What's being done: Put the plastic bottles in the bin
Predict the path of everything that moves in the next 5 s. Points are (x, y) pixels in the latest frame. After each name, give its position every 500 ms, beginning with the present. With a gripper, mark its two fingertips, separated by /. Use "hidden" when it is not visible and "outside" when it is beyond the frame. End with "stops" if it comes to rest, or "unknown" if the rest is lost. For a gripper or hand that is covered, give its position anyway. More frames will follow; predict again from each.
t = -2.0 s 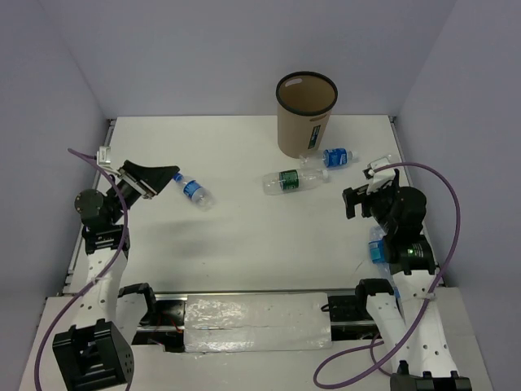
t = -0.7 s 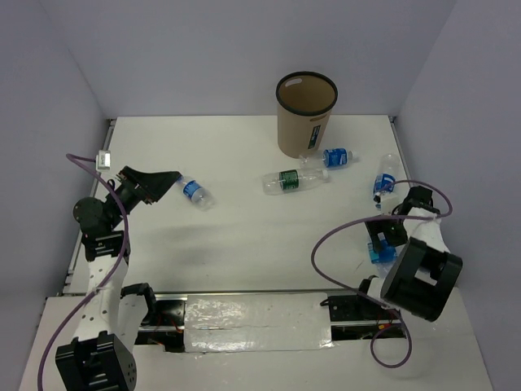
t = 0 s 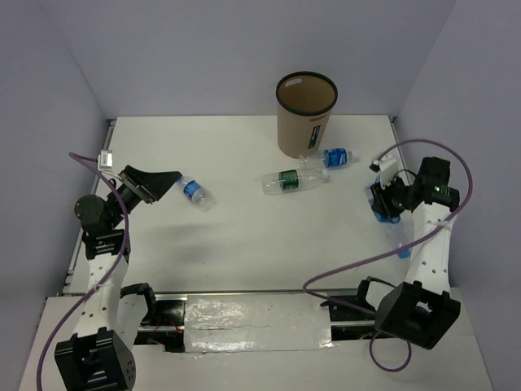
clear bottle with light blue label and blue cap: (389, 218) (342, 111) (342, 51) (308, 97) (309, 105) (313, 109) stops
small bottle with blue label and blue cap: (194, 191) (194, 191) (194, 191) (194, 191) (193, 190) (193, 190) (207, 184) (266, 111) (289, 74) (293, 93) (299, 108)
robot's left gripper: (173, 173)/(179, 171) (173, 173)/(179, 171) (171, 175)/(179, 171) (174, 179)/(189, 168) (177, 185)/(198, 169) (182, 201)/(202, 187) (202, 191)/(208, 188) (268, 108)/(279, 108) (285, 78)/(297, 81) (278, 74)/(301, 76) (263, 82)/(289, 89)
robot's right gripper: (372, 208)/(378, 203) (331, 93)/(337, 89) (339, 31)/(346, 32) (312, 83)/(335, 82) (315, 152)/(326, 131) (314, 195)/(320, 173) (318, 206)/(322, 183) (334, 199)/(342, 175) (335, 200)/(342, 176) (335, 205)/(344, 181) (348, 195)/(366, 182)

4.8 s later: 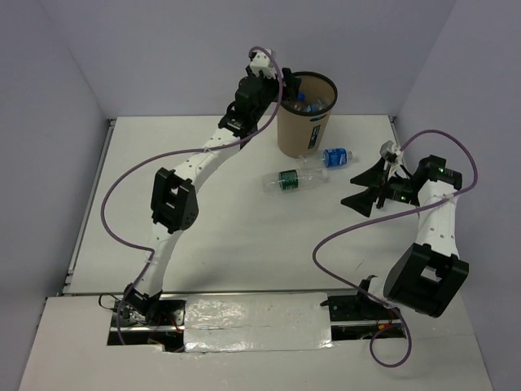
clear bottle with blue label and white cap: (386, 179) (386, 179) (385, 179) (382, 178) (386, 181) (382, 178) (332, 111) (313, 74) (308, 93) (307, 103) (306, 103)
robot's left gripper: (276, 76)/(300, 79) (242, 88)/(269, 95) (247, 153)/(268, 158) (228, 171)/(250, 180) (224, 179)/(245, 190) (225, 182)/(245, 193) (225, 181)/(245, 193) (225, 183)/(245, 198) (237, 180)/(256, 194) (282, 154)/(295, 175) (287, 166)/(295, 186)
robot's right gripper: (341, 200)/(350, 180) (372, 182)/(400, 181) (387, 169)/(412, 177) (377, 169)/(399, 175) (377, 173)/(396, 177) (379, 169)/(399, 169) (319, 102)/(337, 91) (300, 53)/(319, 47) (294, 96)/(316, 87) (323, 174)/(331, 151) (337, 189)/(345, 165)

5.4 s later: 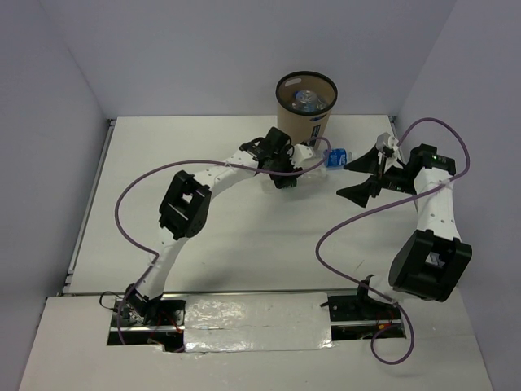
clear bottle with green label: (293, 179) (291, 181) (284, 182) (278, 177) (277, 170) (280, 170) (283, 136) (296, 66) (305, 69) (314, 83) (320, 91)
robot's left gripper: (281, 171)/(287, 185) (277, 179)/(283, 191) (274, 174)/(282, 185) (262, 181)/(271, 192) (263, 173)/(272, 183) (268, 176)/(276, 186) (244, 164)/(262, 181) (209, 181)/(231, 200) (207, 184)/(230, 202) stops
robot's right gripper: (337, 191)/(344, 167) (337, 192)/(344, 169) (332, 189)/(339, 169) (313, 171)/(325, 153) (289, 169)/(299, 159) (278, 167)/(286, 157) (279, 135)/(287, 127) (292, 48)/(306, 44) (302, 74)/(316, 71) (308, 83)/(332, 72) (340, 143)/(353, 119)

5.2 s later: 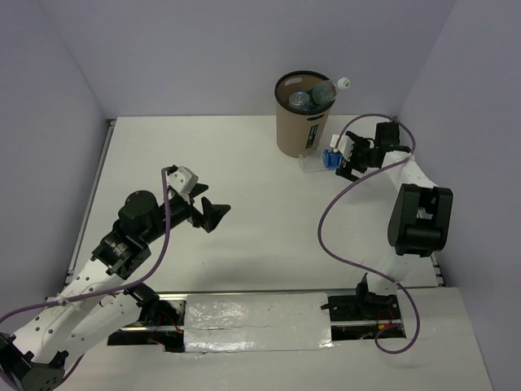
clear bottle with blue label and white cap: (328, 159) (327, 160) (327, 167) (315, 154) (306, 87) (300, 51) (290, 61) (280, 71) (282, 74) (287, 79) (293, 84)
robot's right gripper: (340, 174)/(346, 149) (330, 170)/(331, 146) (327, 166)/(326, 153) (321, 173)/(320, 158) (305, 100)/(311, 85) (300, 49)/(308, 41) (284, 60)/(294, 49) (279, 81)/(288, 69) (279, 84)/(288, 73) (282, 83)/(296, 71) (285, 85)/(303, 71)

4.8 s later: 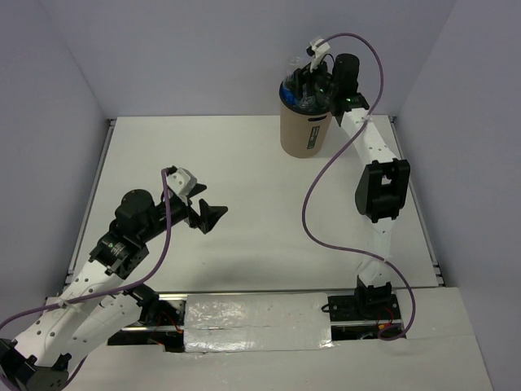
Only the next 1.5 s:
robot's left gripper: (207, 186)/(227, 207) (208, 187)/(228, 207) (215, 190)/(234, 207) (216, 193)/(235, 210)
robot's right gripper: (285, 83)/(301, 71) (292, 75)/(314, 58) (317, 153)/(341, 138) (323, 194)/(349, 179)

